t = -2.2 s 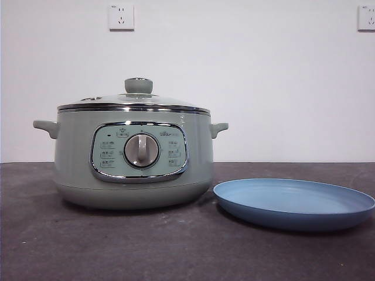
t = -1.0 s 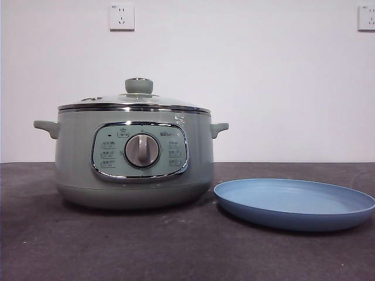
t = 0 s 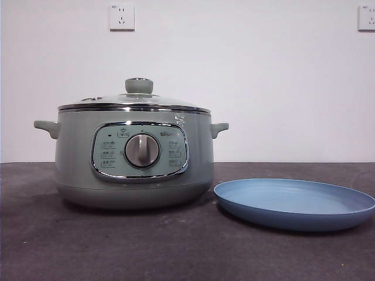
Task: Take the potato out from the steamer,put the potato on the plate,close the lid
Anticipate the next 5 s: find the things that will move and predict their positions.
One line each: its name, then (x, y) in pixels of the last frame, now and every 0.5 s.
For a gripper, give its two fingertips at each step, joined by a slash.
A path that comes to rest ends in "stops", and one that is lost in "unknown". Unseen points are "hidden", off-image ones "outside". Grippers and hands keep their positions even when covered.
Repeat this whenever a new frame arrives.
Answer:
glass lid with knob: (134, 100) (134, 100) (134, 100) (134, 100) (134, 100) (134, 100) (130, 88) (95, 46) hidden hidden hidden
left gripper: outside outside (82, 35)/(114, 11) (116, 74)/(149, 59) (128, 92)/(159, 83) (129, 93)/(153, 88) (124, 77)/(145, 73) outside outside outside outside
right gripper: outside outside outside outside outside outside outside (281, 0)/(314, 9) (213, 0)/(254, 24) (131, 73)/(178, 88) (115, 128)/(160, 133)

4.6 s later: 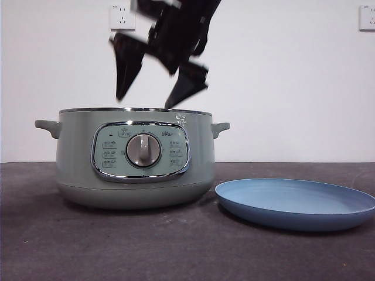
glass lid with knob: hidden hidden hidden hidden hidden hidden hidden (104, 43) (127, 84) (131, 95) (133, 97)
orange-brown potato: hidden hidden (195, 12) (257, 39) (292, 118) (294, 189) stops
left gripper: outside outside outside outside outside outside outside (114, 46)/(138, 41) (120, 72)/(142, 68) (127, 87)/(148, 84) (128, 90)/(149, 86)
right gripper: (119, 101)/(166, 108) (114, 136)/(158, 141) (149, 58)/(187, 64) (230, 37)/(271, 35) (264, 116)/(306, 110) (262, 183)/(308, 180) (260, 141)/(315, 147) outside outside outside outside

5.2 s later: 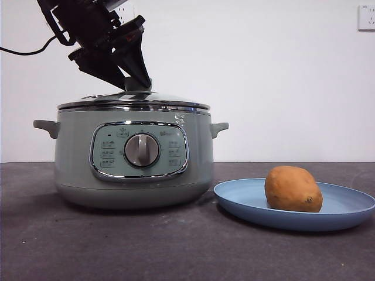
left gripper: (129, 91)/(149, 87) (131, 93)/(151, 89) (126, 91)/(152, 88) (114, 66)/(151, 57) outside outside outside outside outside outside outside

